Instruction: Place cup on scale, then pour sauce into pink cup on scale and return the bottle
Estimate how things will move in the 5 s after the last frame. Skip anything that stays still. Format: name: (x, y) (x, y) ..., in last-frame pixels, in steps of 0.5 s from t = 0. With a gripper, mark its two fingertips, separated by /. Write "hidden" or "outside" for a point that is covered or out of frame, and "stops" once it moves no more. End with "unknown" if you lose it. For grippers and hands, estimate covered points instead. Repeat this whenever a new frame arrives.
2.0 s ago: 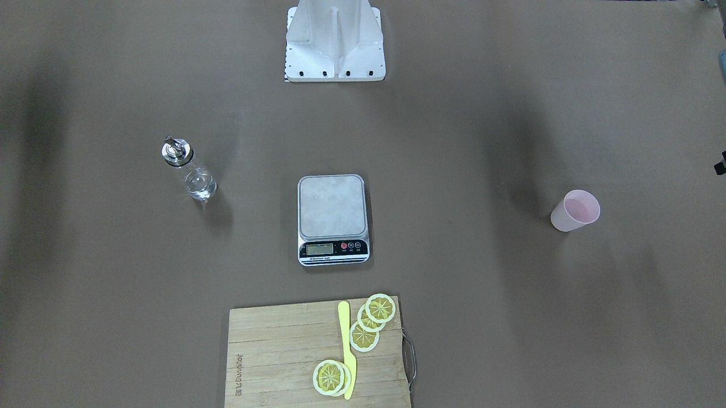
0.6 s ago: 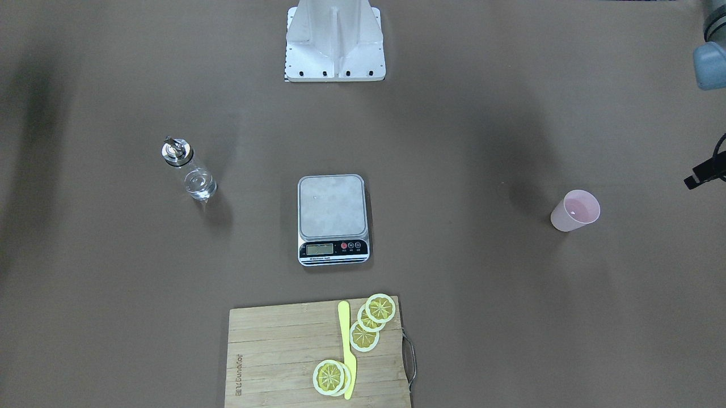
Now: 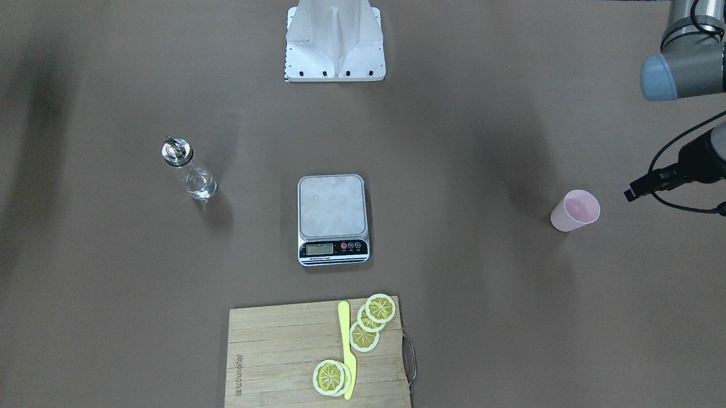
pink plastic cup: (575, 211) (575, 211) (575, 211) (575, 211) (575, 211) (575, 211) (575, 211) (575, 211) (572, 210) (558, 211) (541, 212)
robot's left gripper: (665, 187)/(629, 197) (636, 194)/(600, 204) (629, 198)/(593, 207) (628, 201)/(593, 209) (623, 199)/(590, 207) (616, 199)/(585, 207) (603, 201)/(584, 206) (597, 201)/(579, 205) (590, 202)/(581, 204) (582, 204)/(581, 204) (561, 204)/(560, 204)
robot's right gripper: outside outside outside outside outside outside (31, 137)/outside (68, 140)/(22, 156) (110, 143)/(66, 161) (133, 148)/(92, 168) (157, 145)/(118, 169)

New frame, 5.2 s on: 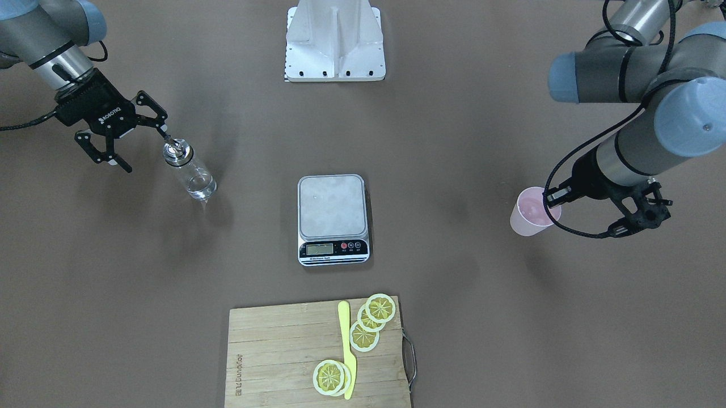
pink plastic cup: (534, 212) (485, 206) (436, 201) (397, 203) (362, 206) (339, 207) (323, 203) (315, 198) stops
glass bottle with metal spout: (191, 170) (191, 170) (191, 170) (191, 170) (191, 170) (191, 170) (191, 170) (191, 170) (191, 169) (191, 176) (189, 190)
robot's left gripper: (550, 203)/(549, 204) (499, 197)/(498, 197) (450, 190)/(449, 191) (409, 190)/(408, 190) (375, 197)/(374, 197) (346, 198)/(345, 198) (333, 189)/(332, 189) (328, 185)/(328, 185) (329, 182)/(320, 187) (346, 171)/(308, 188) (397, 148)/(354, 161)
robot's right gripper: (169, 146)/(131, 171) (179, 145)/(142, 171) (187, 144)/(152, 169) (194, 147)/(159, 172) (195, 149)/(158, 175) (204, 149)/(169, 174) (205, 152)/(171, 178) (213, 152)/(180, 178) (210, 157)/(180, 180) (203, 164)/(178, 183) (199, 179)/(172, 199)

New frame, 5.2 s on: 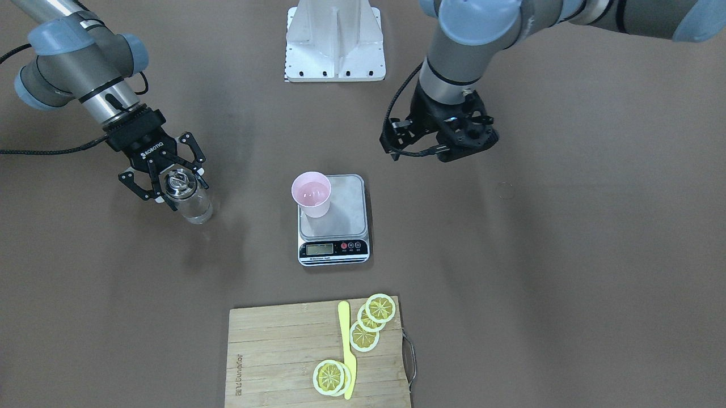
glass bottle with metal spout: (188, 195) (192, 193) (195, 192) (200, 190) (214, 189) (219, 193) (224, 197) (228, 190) (232, 181) stops
robot's left gripper: (435, 144)/(392, 156) (547, 169)/(502, 182) (694, 179)/(644, 190) outside/(718, 184) outside outside/(724, 150) outside/(720, 144) outside/(721, 140) stops
robot's right gripper: (205, 190)/(177, 209) (218, 195)/(187, 212) (220, 191)/(189, 207) (223, 189)/(195, 205) (240, 186)/(218, 201) (249, 192)/(232, 208) (251, 198)/(235, 214) (242, 191)/(226, 207) (250, 182)/(237, 196) (256, 174)/(245, 188) (259, 172)/(250, 186)

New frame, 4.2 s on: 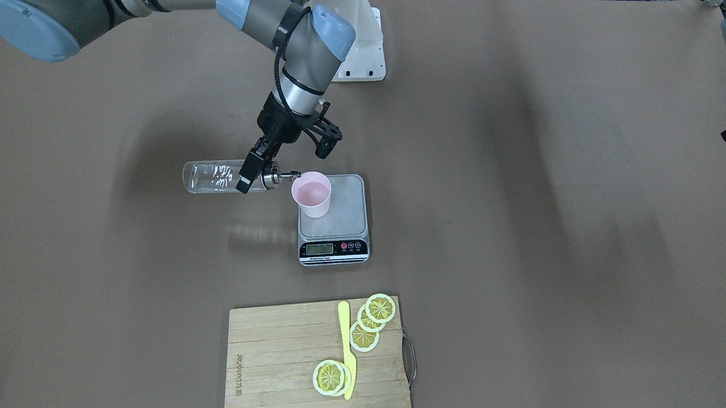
glass bottle with metal spout: (234, 177) (232, 176) (230, 176) (228, 176) (228, 176) (228, 177) (228, 173) (228, 168) (228, 162) stops
robot's right gripper: (253, 178)/(241, 192) (260, 172)/(250, 186) (257, 173)/(247, 187) (247, 180)/(236, 194) (247, 186)/(237, 200) (247, 182)/(238, 197) (246, 177)/(237, 192) (246, 168)/(238, 183) (246, 164)/(238, 179) stops

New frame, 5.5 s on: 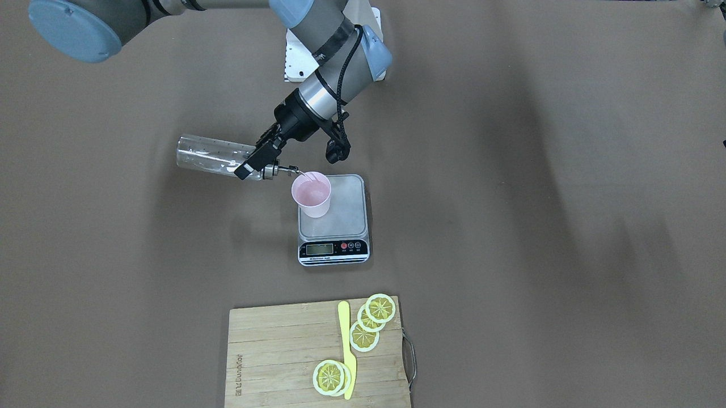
glass bottle with metal spout: (227, 159) (222, 156) (208, 160) (189, 167) (169, 174) (140, 179) (109, 184) (91, 190) (76, 194) (68, 193) (60, 193)
robot's right gripper: (246, 162)/(238, 176) (243, 160)/(231, 171) (232, 164)/(214, 174) (220, 160)/(194, 172) (199, 170)/(167, 186) (160, 173)/(126, 191) (133, 179)/(99, 199) (104, 183)/(72, 207) (93, 185)/(64, 209) (82, 182)/(55, 206) (74, 183)/(47, 206)

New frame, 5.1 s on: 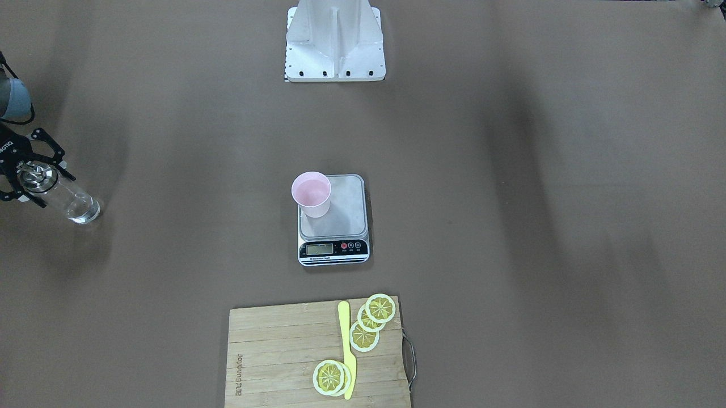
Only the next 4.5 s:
robot's right gripper: (73, 183)/(46, 206) (73, 182)/(46, 205) (74, 182)/(47, 205) (72, 184)/(45, 207) (72, 184)/(45, 207) (72, 184)/(44, 208) (71, 184)/(42, 209) (73, 179)/(35, 210) (69, 174)/(30, 206) (65, 167)/(27, 199)

